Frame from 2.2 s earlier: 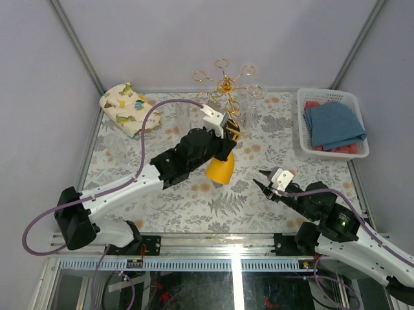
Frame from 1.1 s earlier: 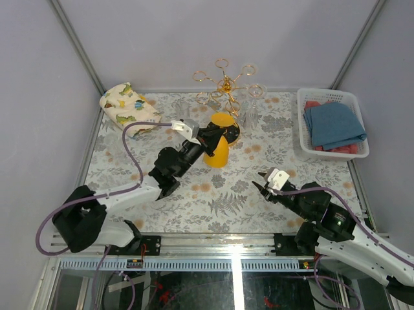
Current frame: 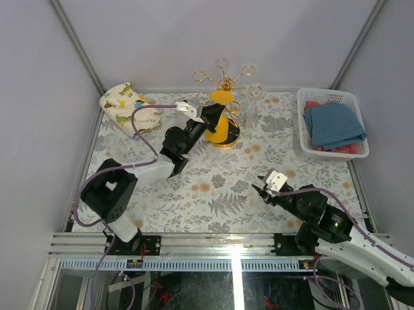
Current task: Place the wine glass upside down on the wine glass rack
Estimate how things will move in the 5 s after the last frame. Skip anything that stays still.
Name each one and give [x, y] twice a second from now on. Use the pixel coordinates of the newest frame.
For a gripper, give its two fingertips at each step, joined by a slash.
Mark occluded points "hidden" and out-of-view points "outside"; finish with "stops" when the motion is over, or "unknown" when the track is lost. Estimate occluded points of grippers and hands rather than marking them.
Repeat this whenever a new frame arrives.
yellow wine glass: [218, 119] [220, 118] [225, 121] [227, 124] stops
robot's left gripper: [219, 101]/[220, 102] [220, 99]/[221, 100] [227, 103]/[228, 104] [230, 106]/[231, 107] [225, 112]/[229, 115] [211, 120]/[217, 124] [183, 133]/[192, 136] [163, 160]/[184, 163] [157, 158]/[181, 158] [144, 162]/[169, 160] [134, 162]/[158, 157]
robot's right gripper: [252, 185]/[257, 177] [251, 186]/[256, 178] [250, 187]/[256, 179] [250, 188]/[256, 179] [250, 188]/[256, 179] [248, 190]/[257, 177] [238, 187]/[255, 173] [238, 189]/[258, 184] [245, 185]/[267, 180] [243, 183]/[266, 177] [239, 181]/[262, 174]

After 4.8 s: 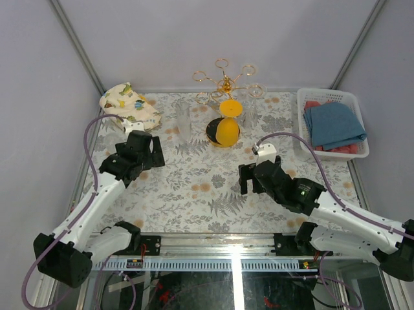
clear wine glass: [116, 147] hidden hidden hidden hidden hidden hidden hidden [210, 160] [213, 161] [216, 160]
robot's left gripper: [134, 163]/[159, 158] [116, 159]/[139, 150] [107, 158]/[129, 146] [105, 151]/[126, 140] [104, 149]/[121, 139] [112, 146]/[126, 138] [146, 148]/[161, 144] [182, 166]/[197, 165] [201, 165]/[216, 165] [207, 163]/[221, 164] [206, 159]/[219, 160]
robot's right gripper: [240, 180]/[263, 174] [238, 180]/[260, 173] [238, 184]/[259, 175] [238, 185]/[259, 175] [238, 185]/[259, 175] [238, 185]/[259, 175] [236, 185]/[256, 175] [232, 183]/[249, 185] [234, 181]/[242, 189] [234, 181]/[237, 185] [234, 178]/[234, 178]

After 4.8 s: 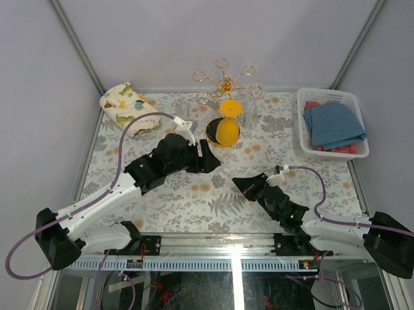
clear wine glass: [213, 160] [222, 161] [231, 167] [232, 175] [225, 184] [217, 191] [216, 190] [216, 189] [215, 189] [208, 183] [202, 177]
robot's left gripper: [206, 162]/[220, 162] [203, 159]/[222, 162] [196, 156]/[216, 162] [194, 153]/[214, 164] [205, 158]/[221, 172] [215, 168]/[225, 180] [222, 173]/[227, 183] [227, 179]/[227, 179] [226, 178]/[227, 178] [220, 175]/[221, 176] [210, 165]/[211, 165]
robot's right gripper: [234, 178]/[234, 179] [245, 177]/[245, 177] [263, 169]/[263, 169] [265, 164]/[265, 164] [247, 169]/[247, 169] [236, 170]/[236, 170] [237, 168]/[237, 168] [237, 168]/[237, 168] [236, 169]/[236, 168] [239, 171]/[244, 162] [243, 177]/[256, 161]

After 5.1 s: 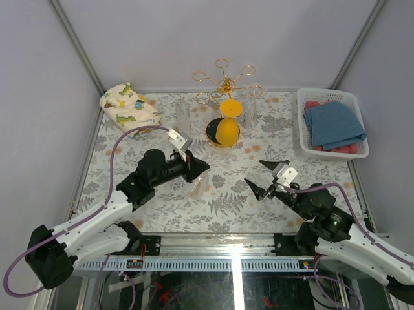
yellow wine glass: [228, 125] [228, 125] [228, 125] [228, 125] [228, 125] [228, 125] [228, 125] [238, 123] [259, 123] [276, 124] [281, 126]
clear wine glass: [201, 176] [187, 154] [177, 146] [168, 150] [162, 152] [161, 152] [161, 152] [160, 152] [161, 152] [162, 153] [164, 154]
gold wine glass rack: [224, 103] [224, 103] [224, 103] [224, 103] [224, 103] [224, 103] [224, 103] [228, 105] [240, 110] [248, 116] [247, 123]
clear champagne flute: [252, 108] [252, 108] [252, 108] [252, 108] [252, 108] [252, 108] [252, 108] [254, 106] [262, 104] [267, 103] [268, 104]
robot's left gripper: [208, 163]/[209, 164] [200, 143]/[200, 143] [168, 116]/[168, 116] [165, 126]/[165, 126] [167, 131]/[167, 132] [165, 131]/[165, 132] [164, 132]/[165, 132] [163, 131]/[164, 132] [164, 132]/[165, 132] [168, 132]/[168, 133] [168, 134]/[169, 134]
robot's right gripper: [244, 178]/[259, 161] [244, 182]/[262, 163] [241, 181]/[260, 166] [228, 127]/[254, 118] [216, 83]/[242, 78] [218, 80]/[237, 78] [222, 78]/[233, 77] [224, 80]/[230, 79] [241, 81]/[247, 79] [251, 92]/[256, 89] [245, 102]/[248, 98]

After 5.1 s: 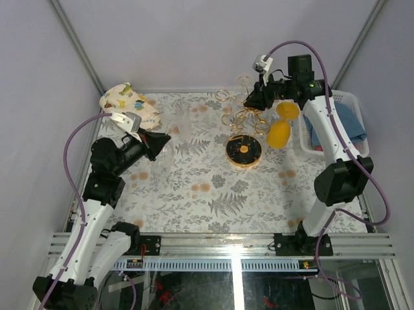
clear wine glass: [164, 154] [164, 154] [172, 156] [205, 166] [229, 166] [245, 165] [245, 162] [244, 159] [242, 158] [237, 159] [241, 153]
robot's left gripper: [169, 134]/[169, 135] [168, 134]/[169, 134] [174, 136]/[175, 136] [217, 154]/[218, 154] [238, 158]/[239, 159] [248, 159]/[249, 159] [250, 153]/[251, 154] [249, 147]/[249, 147] [247, 145]/[247, 146] [242, 149]/[242, 150] [246, 139]/[246, 140]
robot's right gripper: [244, 105]/[246, 100] [241, 95]/[250, 82] [269, 99]/[288, 92] [297, 133]/[318, 134] [297, 164]/[316, 166] [304, 168]/[327, 174] [302, 169]/[325, 176] [301, 169]/[324, 176] stops

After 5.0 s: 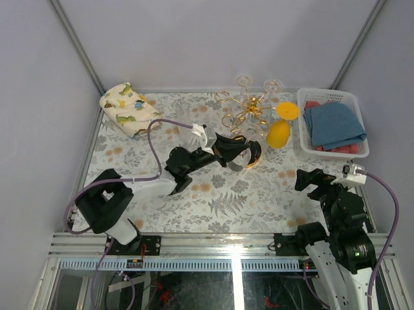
clear wine glass: [241, 153] [245, 148] [250, 141] [251, 139] [255, 138] [257, 140] [258, 142] [260, 142] stops
robot's left gripper: [246, 139]/[247, 139] [248, 133]/[249, 134] [252, 126]/[253, 127] [253, 124]/[253, 124] [254, 123]/[255, 123] [259, 124]/[259, 125] [259, 133]/[259, 133] [254, 131]/[258, 135] [227, 137]/[233, 141] [195, 148]/[212, 153] [181, 153]/[205, 157]
robot's right gripper: [299, 169]/[322, 175] [299, 169]/[321, 175] [298, 169]/[321, 175] [297, 170]/[320, 175] [297, 170]/[320, 175] [297, 170]/[320, 175] [297, 170]/[320, 175] [297, 170]/[320, 175] [292, 168]/[315, 174] [280, 163]/[300, 166] [268, 166]/[285, 169]

